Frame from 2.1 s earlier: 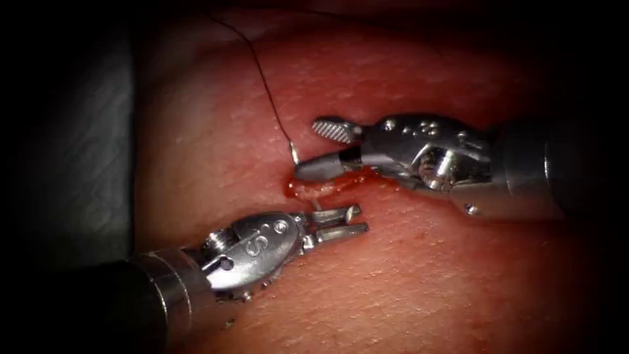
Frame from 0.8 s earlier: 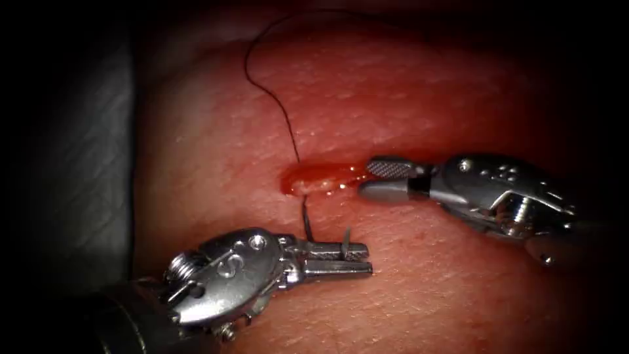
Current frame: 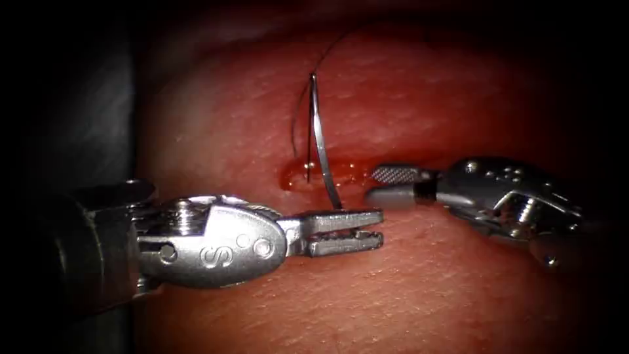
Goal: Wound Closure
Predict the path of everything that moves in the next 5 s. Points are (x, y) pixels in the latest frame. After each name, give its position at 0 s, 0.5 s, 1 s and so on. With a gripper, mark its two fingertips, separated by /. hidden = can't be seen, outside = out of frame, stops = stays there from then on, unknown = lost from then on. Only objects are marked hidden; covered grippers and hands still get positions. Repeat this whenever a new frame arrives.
curved suture needle: (324, 157) (334, 171) (344, 184) (350, 195) (355, 202) (359, 210) (360, 210) (360, 204) (359, 199) (355, 188) (350, 172)
black suture thread: (307, 98) (311, 102) (315, 105) (317, 106) (318, 106) (319, 106) (319, 105) (318, 104) (318, 103) stops
left gripper: (382, 216)/(382, 240) (379, 234)/(378, 255) (377, 251)/(373, 270) (369, 245)/(364, 290) (357, 225)/(352, 314) (346, 204)/(339, 337) (335, 192)/(330, 314) (324, 185)/(322, 260) (313, 179)/(315, 206) (313, 178)/(315, 186) (319, 180)/(320, 188)
right gripper: (371, 174)/(365, 197) (363, 165)/(357, 192) (355, 157)/(349, 188) (348, 157)/(343, 185) (342, 163)/(338, 184) (336, 170)/(333, 182) (333, 164)/(331, 176) (332, 152)/(330, 167) (331, 139)/(329, 157) (329, 122)/(327, 142) (325, 103)/(322, 124)

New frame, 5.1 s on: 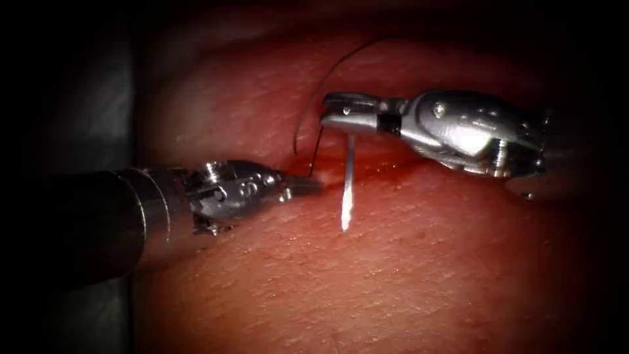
curved suture needle: (349, 169) (349, 169) (347, 167) (343, 163) (331, 157) (314, 160) (306, 171) (304, 180) stops
black suture thread: (316, 98) (313, 96) (309, 96) (302, 99) (305, 102) (306, 107) (311, 108) (315, 106) (319, 106) (322, 106) (330, 105)
left gripper: (320, 181)/(321, 189) (316, 183)/(316, 192) (312, 186)/(313, 196) (309, 179)/(309, 203) (308, 187)/(308, 202) (306, 191)/(306, 203) (299, 194)/(298, 210) (298, 200)/(297, 216) (298, 214)/(298, 229) (299, 227)/(300, 242) (309, 234)/(311, 249)
right gripper: (324, 99)/(321, 120) (321, 99)/(319, 120) (318, 99)/(316, 120) (316, 93)/(313, 115) (304, 91)/(301, 112) (287, 101)/(284, 121) (281, 114)/(279, 134) (278, 127)/(276, 148) stops

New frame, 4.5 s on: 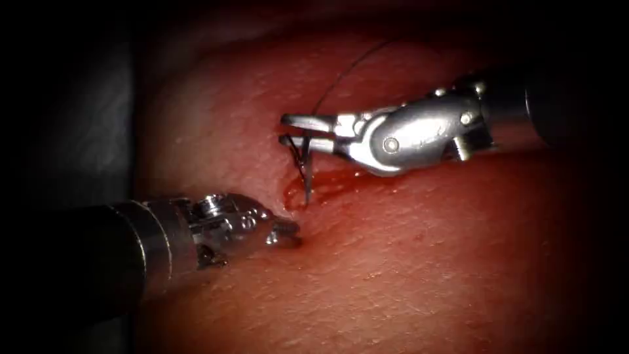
black suture thread: (322, 106) (330, 105) (336, 104) (338, 102) (343, 100) (348, 101) (345, 100) (341, 101) stops
left gripper: (299, 227)/(300, 242) (309, 234)/(311, 249) (318, 240)/(321, 255) (321, 245)/(323, 259) (319, 256)/(321, 269) (321, 263)/(322, 273) (323, 263)/(323, 273) (321, 264)/(320, 274) (318, 267)/(317, 277) stops

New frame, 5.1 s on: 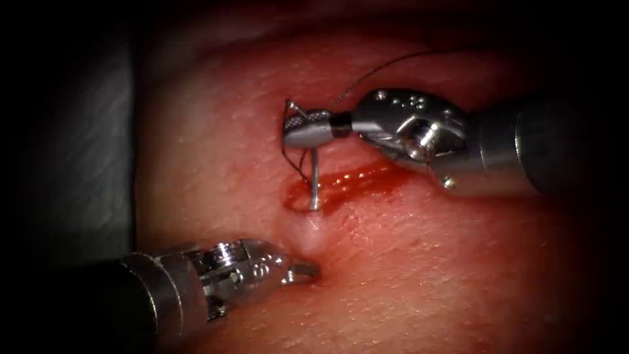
curved suture needle: (311, 169) (302, 171) (300, 172) (299, 172) (298, 173) (293, 174) (292, 172) (286, 176) (296, 172) (291, 188) (290, 194)
black suture thread: (339, 101) (339, 103) (335, 106) (331, 109) (326, 112) (328, 114) (329, 113) (324, 114) (323, 116) (318, 119) (316, 120)
right gripper: (285, 121)/(284, 140) (271, 124)/(271, 145) (266, 125)/(269, 145) (261, 125)/(266, 145) (255, 126)/(263, 146) (255, 135)/(261, 154) (257, 133)/(260, 150) (247, 138)/(249, 152) (264, 141)/(264, 151) (267, 169)/(267, 177) (283, 177)/(283, 190)

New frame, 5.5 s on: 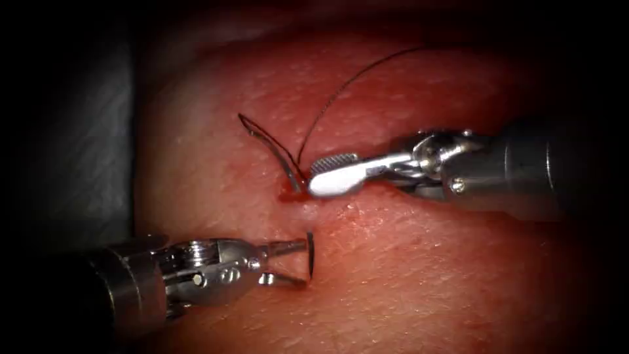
curved suture needle: (294, 190) (292, 177) (292, 174) (294, 171) (296, 178) (304, 206) (313, 236) (317, 253) (292, 211) (265, 200) (260, 211)
black suture thread: (316, 120) (316, 116) (317, 115) (323, 116) (330, 116) (339, 115) (348, 112) (354, 106) (327, 119) (308, 128) (308, 128)
left gripper: (309, 243)/(307, 284) (315, 231)/(312, 291) (319, 220)/(322, 276) (329, 220)/(332, 246) (334, 224)/(337, 242) (337, 240)/(340, 257) (340, 258)/(341, 275) (339, 272)/(340, 293) (308, 257)/(309, 284) (278, 262)/(278, 291) (270, 275)/(270, 304)
right gripper: (312, 167)/(310, 188) (344, 182)/(345, 210) (348, 193)/(349, 224) (346, 198)/(348, 229) (344, 203)/(346, 235) (344, 207)/(343, 246) (345, 207)/(340, 251) (345, 196)/(336, 233) (348, 190)/(336, 233) (336, 190)/(326, 236) (315, 198)/(309, 231)

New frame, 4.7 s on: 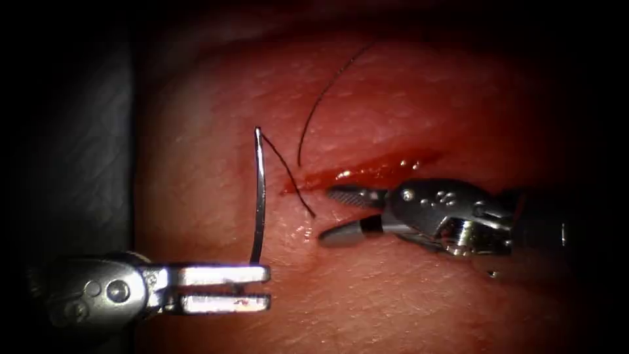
curved suture needle: (258, 209) (261, 212) (252, 196) (232, 172) (219, 172) (205, 164) (194, 157) stops
black suture thread: (308, 128) (308, 128) (302, 125) (292, 123) (287, 130) (281, 134) (275, 140) (271, 151) (268, 162) (271, 161) (273, 160)
left gripper: (269, 274)/(269, 303) (271, 275)/(271, 305) (263, 253)/(265, 281) (246, 223)/(249, 248) (232, 224)/(235, 249) (218, 213)/(221, 239) (208, 205)/(211, 231) (210, 208)/(213, 234) (212, 210)/(215, 237) (211, 208)/(214, 235) (210, 206)/(212, 232)
right gripper: (326, 192)/(318, 238) (307, 202)/(303, 226) (304, 210)/(302, 222) (298, 221)/(296, 236) (277, 230)/(275, 245) (293, 218)/(291, 231) (306, 212)/(303, 229) (311, 228)/(305, 276) (316, 245)/(307, 323) (320, 241)/(314, 286) (324, 238)/(322, 249)

